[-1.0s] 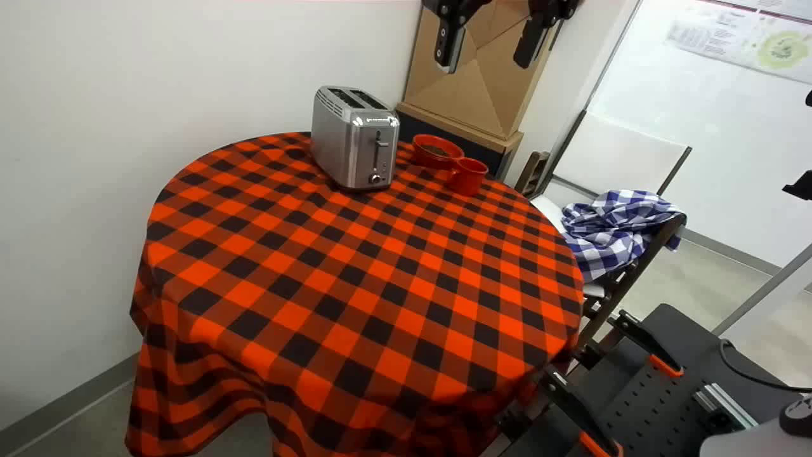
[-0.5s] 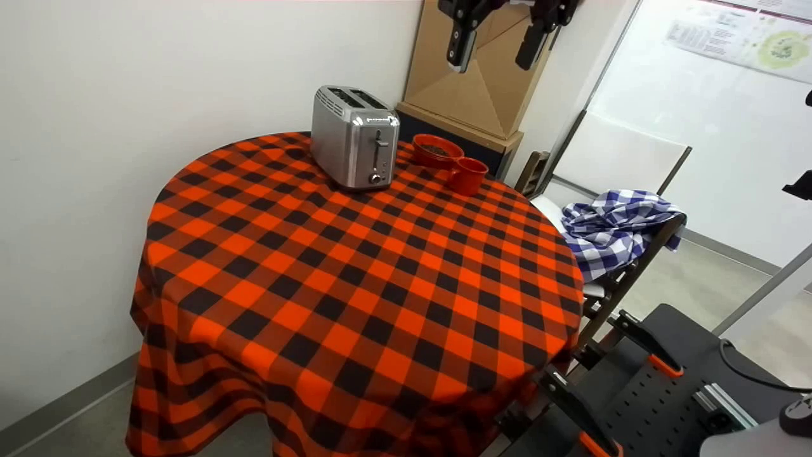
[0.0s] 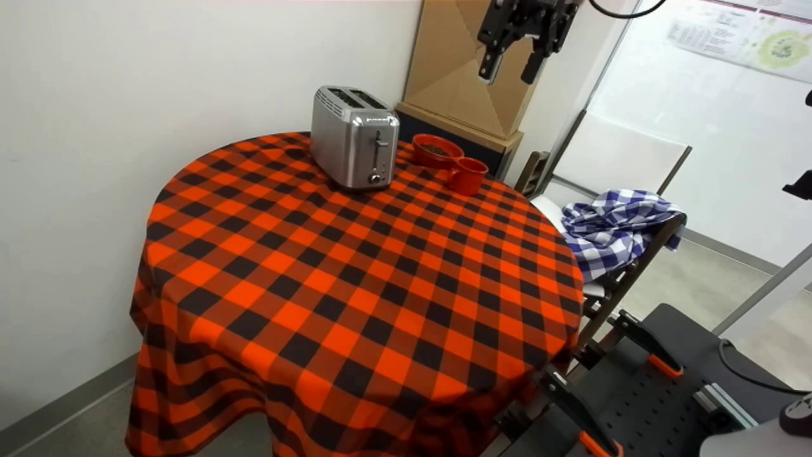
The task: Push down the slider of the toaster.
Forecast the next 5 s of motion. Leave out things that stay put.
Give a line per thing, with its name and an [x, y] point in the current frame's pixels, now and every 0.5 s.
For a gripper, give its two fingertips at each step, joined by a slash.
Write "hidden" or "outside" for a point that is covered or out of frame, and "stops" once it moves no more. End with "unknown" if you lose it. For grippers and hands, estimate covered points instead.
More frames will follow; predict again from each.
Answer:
toaster slider lever: [382, 143] [382, 143] [382, 143] [382, 143] [382, 143] [382, 142] [381, 142] [380, 147] [377, 160] stops
gripper: [524, 81]/[486, 83] [485, 105]/[452, 109] [444, 118]/[424, 122] [407, 139]/[405, 140] [391, 140]/[390, 141] [389, 136]/[388, 136] [388, 134]/[386, 134] [384, 139]/[383, 140] [382, 162]/[381, 162] [381, 163]/[381, 164] [385, 156]/[368, 161]

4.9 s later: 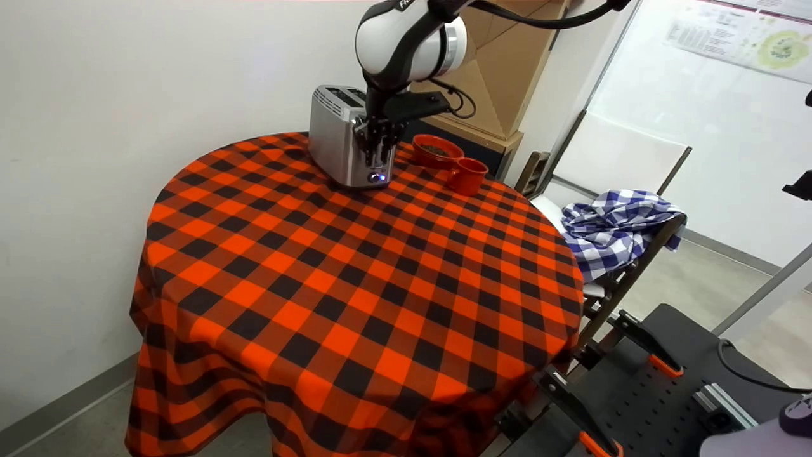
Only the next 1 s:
gripper: [384, 161]/[372, 165] [399, 146]/[366, 151] [437, 150]/[399, 159]

